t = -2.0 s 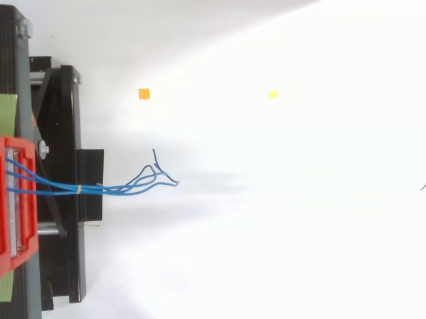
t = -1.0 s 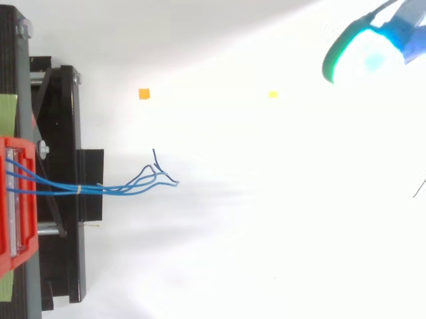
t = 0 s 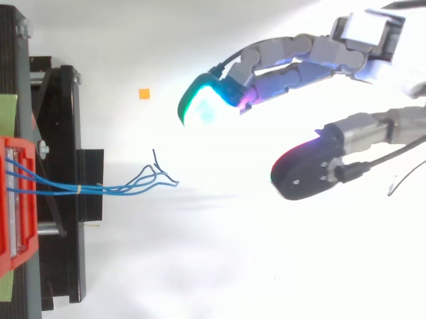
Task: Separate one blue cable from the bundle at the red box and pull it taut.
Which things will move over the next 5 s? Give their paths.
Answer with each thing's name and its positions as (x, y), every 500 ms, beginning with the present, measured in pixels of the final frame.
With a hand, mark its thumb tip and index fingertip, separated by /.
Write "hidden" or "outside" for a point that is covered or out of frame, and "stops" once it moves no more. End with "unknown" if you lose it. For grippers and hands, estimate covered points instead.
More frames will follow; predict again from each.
robot hand with glowing fingertips: (271, 176)/(191, 126) (210, 178)/(150, 131) (172, 187)/(127, 148) (137, 203)/(103, 176) (129, 207)/(97, 184) (121, 212)/(91, 191) (112, 219)/(86, 202) (106, 220)/(82, 206) (105, 219)/(86, 206) (101, 225)/(85, 211) (98, 225)/(82, 212)

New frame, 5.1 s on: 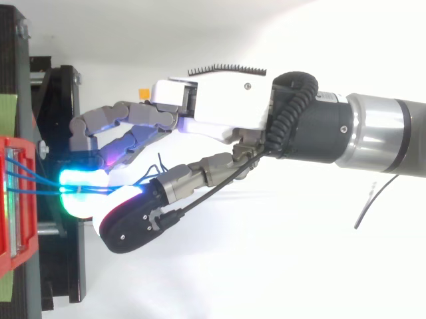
robot hand with glowing fingertips: (98, 225)/(82, 212) (94, 214)/(81, 211) (91, 211)/(81, 212) (88, 208)/(80, 212) (85, 205)/(80, 213) (89, 217)/(82, 217) (93, 225)/(84, 220) (86, 208)/(84, 216) (86, 203)/(84, 216) (85, 198)/(84, 215) (83, 194)/(85, 211)

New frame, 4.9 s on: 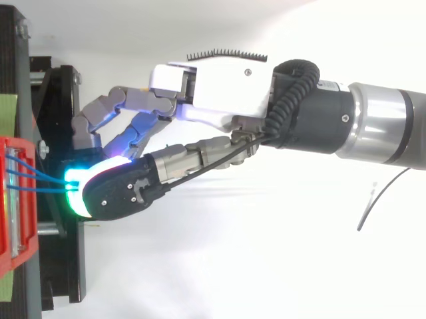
blue cable: (97, 183) (98, 179) (98, 178) (97, 177) (97, 176) (97, 174) (97, 171) (97, 172) stops
blue cable: (100, 185) (101, 182) (101, 181) (101, 180) (101, 179) (101, 176) (101, 174) (101, 175) (101, 178) stops
blue cable: (103, 189) (103, 185) (103, 185) (103, 184) (103, 183) (103, 179) (103, 177) (103, 178) (103, 181) stops
small tan band: (81, 186) (84, 182) (85, 181) (86, 181) (85, 180) (81, 177) (81, 174) (84, 175) (85, 178) stops
robot hand with glowing fingertips: (81, 193)/(85, 213) (87, 196)/(87, 207) (90, 199)/(88, 206) (96, 209)/(89, 205) (92, 202)/(88, 206) (83, 185)/(86, 203) (83, 183)/(85, 198) (88, 194)/(87, 200) (95, 208)/(89, 203) (96, 207)/(91, 203) (93, 201)/(92, 203)

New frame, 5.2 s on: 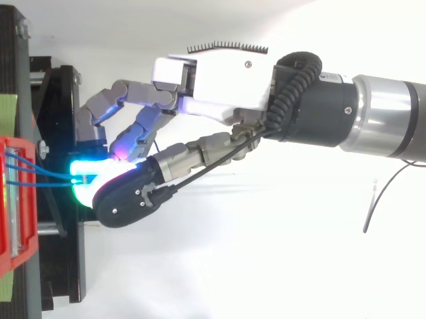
blue cable: (97, 175) (97, 176) (97, 177) (97, 180) (97, 182) (97, 186) (97, 188) (97, 190) (98, 195) (98, 193) (99, 190)
blue cable: (101, 179) (101, 179) (101, 181) (101, 183) (100, 186) (100, 189) (100, 191) (100, 194) (99, 199) (99, 199) (100, 195)
blue cable: (103, 182) (103, 183) (103, 184) (103, 186) (103, 189) (103, 192) (103, 194) (103, 196) (103, 202) (103, 201) (103, 197)
small tan band: (85, 179) (85, 179) (85, 180) (88, 183) (90, 185) (88, 188) (87, 191) (88, 193) (93, 199) (91, 197) (87, 194)
robot hand with glowing fingertips: (92, 199)/(93, 203) (93, 195)/(94, 200) (97, 197)/(96, 198) (104, 207)/(100, 198) (112, 217)/(103, 197) (112, 221)/(102, 200) (102, 212)/(99, 203) (100, 211)/(100, 204) (107, 221)/(106, 205) (110, 224)/(106, 205) (99, 211)/(103, 205)

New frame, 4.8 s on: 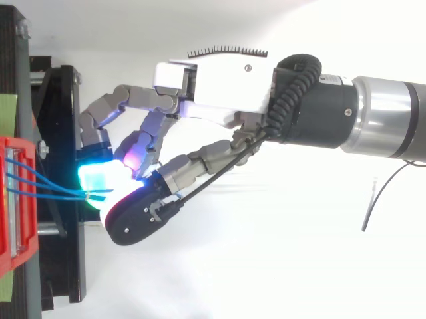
blue cable: (100, 197) (100, 193) (98, 208) (97, 214) (97, 215) (97, 219) stops
blue cable: (103, 199) (104, 195) (104, 210) (104, 215) (105, 217) (106, 221) (105, 219) stops
robot hand with glowing fingertips: (104, 218)/(102, 205) (91, 201)/(104, 207) (107, 225)/(108, 208) (110, 233)/(109, 210) (110, 234)/(108, 212) (119, 242)/(114, 211) (104, 223)/(109, 211) (104, 222)/(110, 209) (94, 203)/(105, 208) (88, 197)/(102, 207) (91, 205)/(102, 208)

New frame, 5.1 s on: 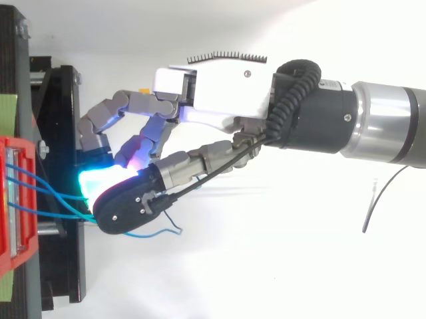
blue cable: (101, 198) (101, 199) (101, 198) (101, 198) (101, 198) (102, 197) (110, 202) (120, 195) (130, 179) (133, 165) (134, 161)
blue cable: (95, 222) (95, 223) (95, 223) (95, 222) (95, 221) (94, 222) (93, 227) (95, 224) (115, 188) (117, 182) (116, 182)
blue cable: (105, 217) (105, 217) (105, 217) (105, 216) (105, 216) (105, 215) (105, 225) stops
robot hand with glowing fingertips: (93, 207)/(102, 209) (95, 213)/(102, 210) (96, 215)/(103, 210) (97, 217)/(103, 210) (97, 217)/(102, 210) (96, 216)/(101, 210) (121, 220)/(126, 215) (156, 216)/(159, 208) (192, 201)/(193, 196) (192, 182)/(188, 183) (190, 176)/(185, 177)

